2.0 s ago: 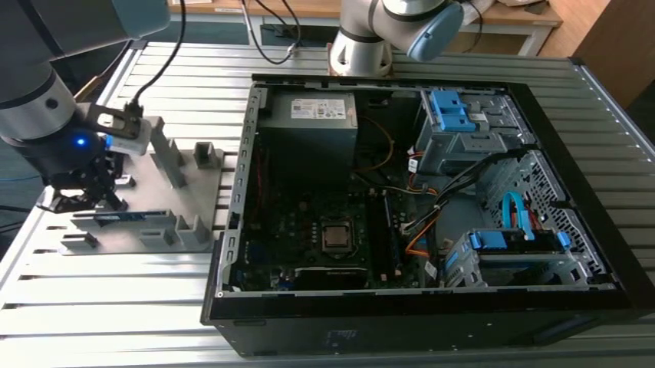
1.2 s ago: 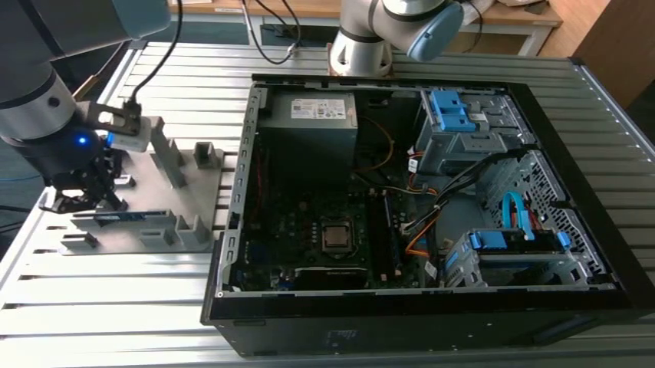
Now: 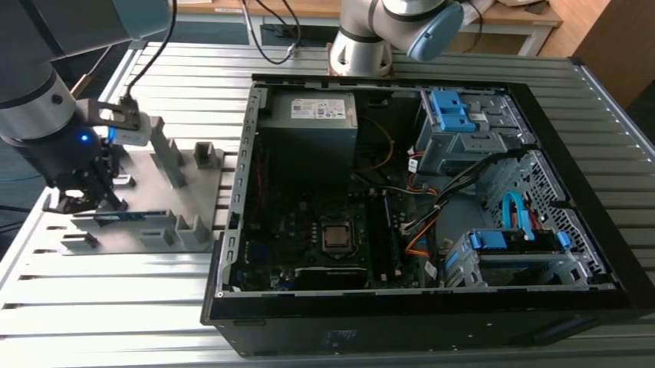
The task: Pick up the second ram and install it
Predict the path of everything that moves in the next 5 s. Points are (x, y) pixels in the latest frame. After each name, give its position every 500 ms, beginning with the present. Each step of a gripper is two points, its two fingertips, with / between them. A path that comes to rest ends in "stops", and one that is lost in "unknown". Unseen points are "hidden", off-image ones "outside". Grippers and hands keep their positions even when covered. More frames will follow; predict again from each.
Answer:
gripper: (111, 206)/(111, 206) (111, 206)/(111, 206) (110, 207)/(110, 207) (110, 207)/(110, 207) (112, 208)/(112, 208) (118, 208)/(118, 208) (120, 208)/(120, 208) (120, 208)/(120, 209) (122, 203)/(119, 214) (121, 202)/(117, 218) (122, 208)/(118, 223)

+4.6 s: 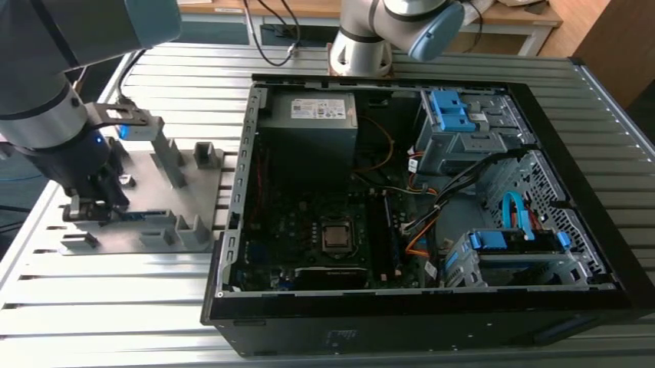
gripper: (120, 204)/(116, 219) (122, 208)/(119, 224) (126, 211)/(122, 226) (127, 211)/(123, 226) (127, 211)/(123, 225) (125, 217)/(125, 219) stops

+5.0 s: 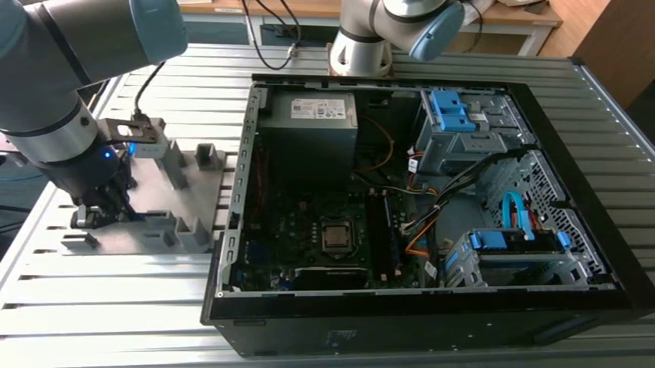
RAM stick: (122, 217) (122, 217) (122, 217) (122, 217) (121, 216) (119, 214) (117, 212) (116, 211) stops
gripper: (127, 217)/(126, 219) (127, 217)/(126, 219) (126, 217)/(126, 219) (126, 217)/(126, 219) (126, 216)/(125, 218) (125, 213)/(124, 215) (123, 211)/(122, 214) (122, 210)/(121, 212) (121, 208)/(120, 210) stops

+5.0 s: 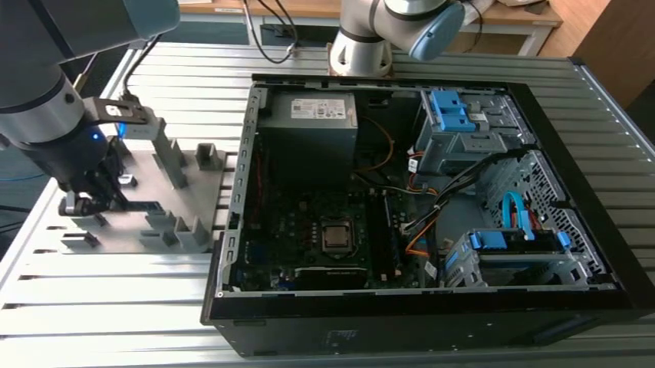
RAM stick: (114, 206) (113, 205) (112, 204) (111, 202) (110, 201) (109, 199) (107, 198) (106, 196) (104, 194) (101, 190) (100, 188)
gripper: (119, 205)/(118, 208) (118, 204)/(117, 206) (117, 203)/(116, 205) (116, 202)/(115, 204) (114, 200)/(113, 202) (113, 199)/(113, 201) (112, 197)/(111, 199) (111, 195)/(110, 197) (108, 192)/(108, 195) (106, 189)/(105, 192) (104, 187)/(103, 189)

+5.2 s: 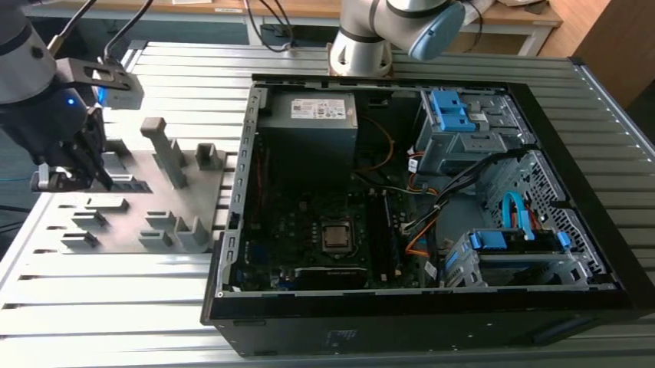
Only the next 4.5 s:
RAM stick: (99, 187) (97, 184) (95, 181) (93, 178) (91, 176) (89, 173) (87, 170) (85, 167) (83, 164) (82, 162)
gripper: (103, 186)/(102, 188) (101, 183)/(100, 185) (99, 180)/(98, 182) (97, 177)/(96, 180) (95, 175)/(94, 177) (93, 172)/(91, 174) (91, 170)/(90, 172) (88, 167)/(87, 169) (86, 164)/(85, 166) (84, 161)/(82, 163)

